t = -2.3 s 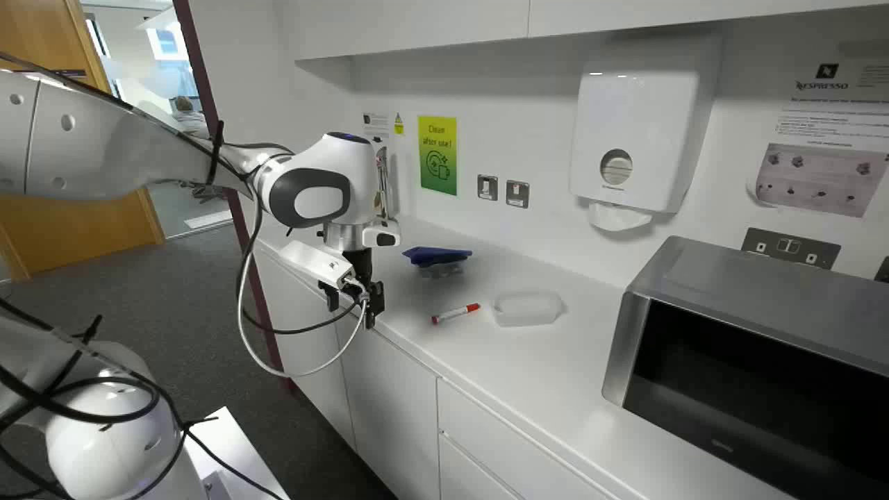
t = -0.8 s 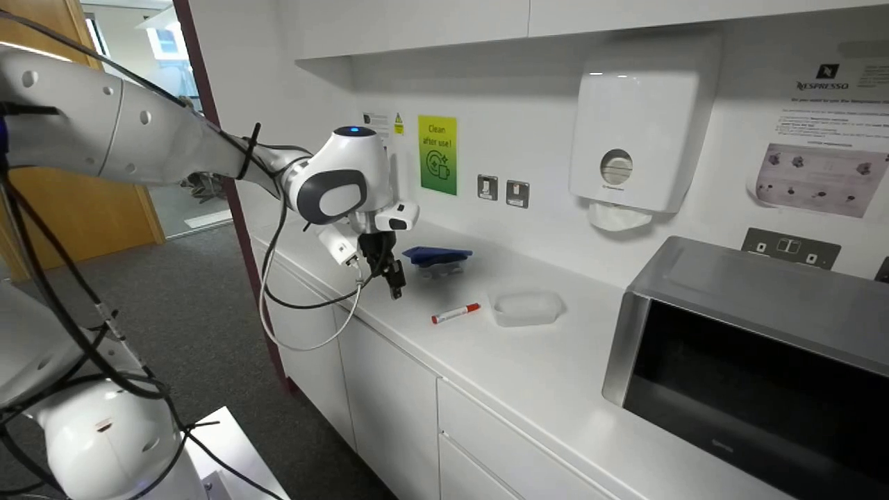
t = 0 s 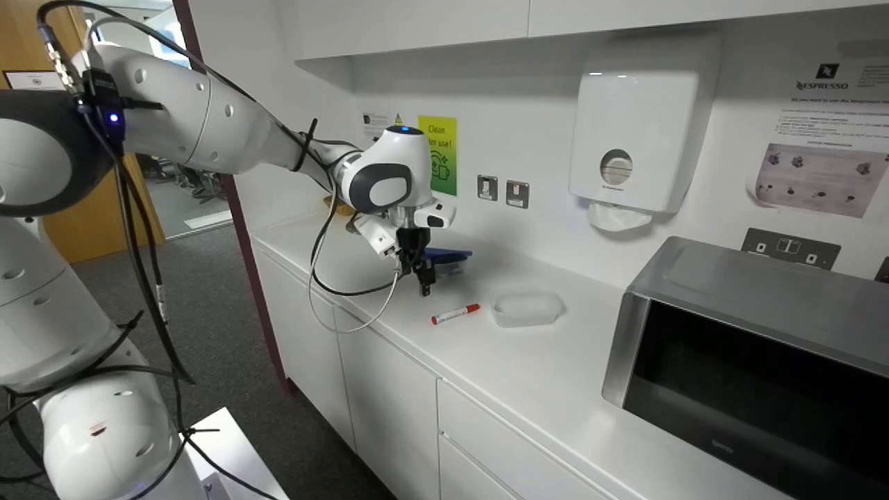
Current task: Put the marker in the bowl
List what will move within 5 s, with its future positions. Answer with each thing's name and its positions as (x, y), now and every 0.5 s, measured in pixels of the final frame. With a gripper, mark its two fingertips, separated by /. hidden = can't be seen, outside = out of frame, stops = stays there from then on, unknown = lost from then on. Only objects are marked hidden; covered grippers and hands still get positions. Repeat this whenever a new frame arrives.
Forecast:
gripper: (426, 295)/(408, 276) (447, 297)/(431, 278) (453, 303)/(438, 284) (454, 306)/(439, 286) (469, 305)/(454, 287) (463, 305)/(448, 290) (460, 312)/(445, 297) (461, 313)/(446, 298) (464, 315)/(449, 300) (463, 318)/(448, 303) (459, 321)/(450, 312)

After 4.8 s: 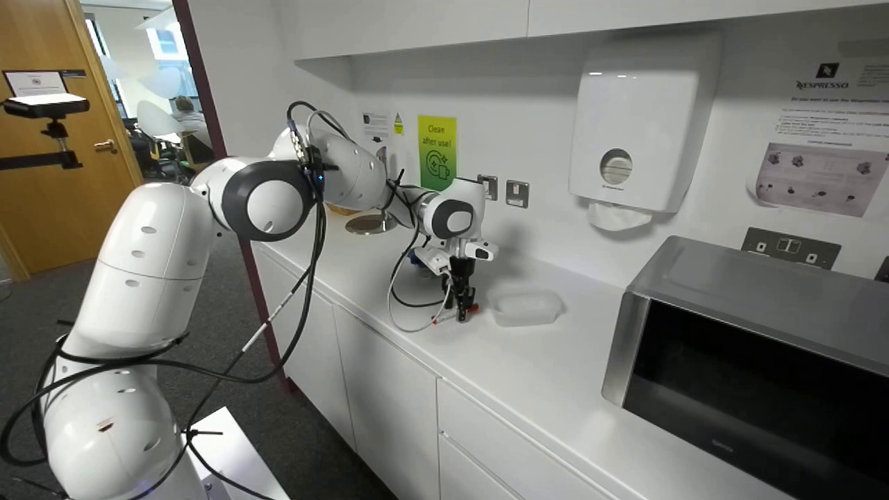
red and white marker: (456, 312) (457, 314) (459, 299) (462, 284) (475, 278) (490, 274) (506, 271) (515, 283) (518, 293) (518, 301) (518, 313)
gripper: (461, 321)/(449, 309) (456, 319)/(453, 316) (460, 313)/(456, 309) (461, 290)/(458, 287) (480, 273)/(477, 270) (495, 269)/(492, 265) (504, 277)/(502, 273) (513, 287)/(511, 283) (517, 303)/(515, 299) (515, 309)/(513, 305) (516, 310)/(512, 300)

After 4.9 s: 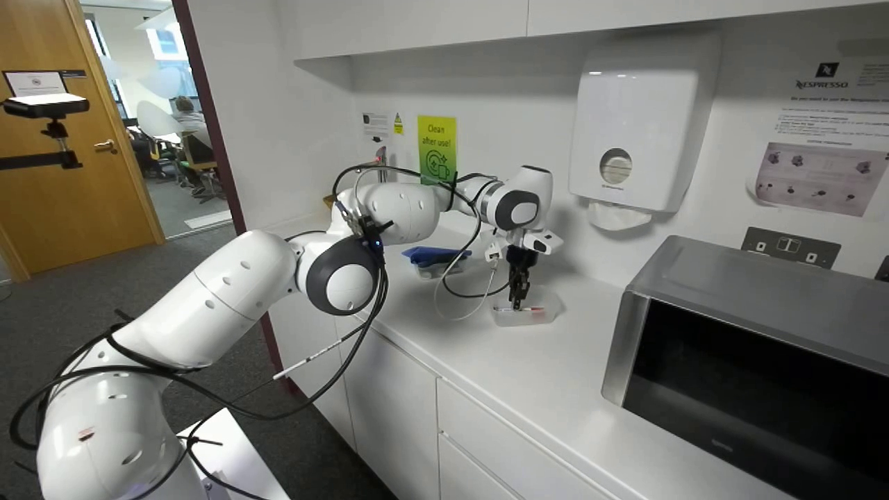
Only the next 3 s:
gripper: (515, 310)/(513, 303) (513, 297)/(506, 281) (486, 270)/(472, 256) (471, 270)/(453, 258) (457, 276)/(438, 266) (441, 288)/(421, 278) (436, 294)/(416, 283)

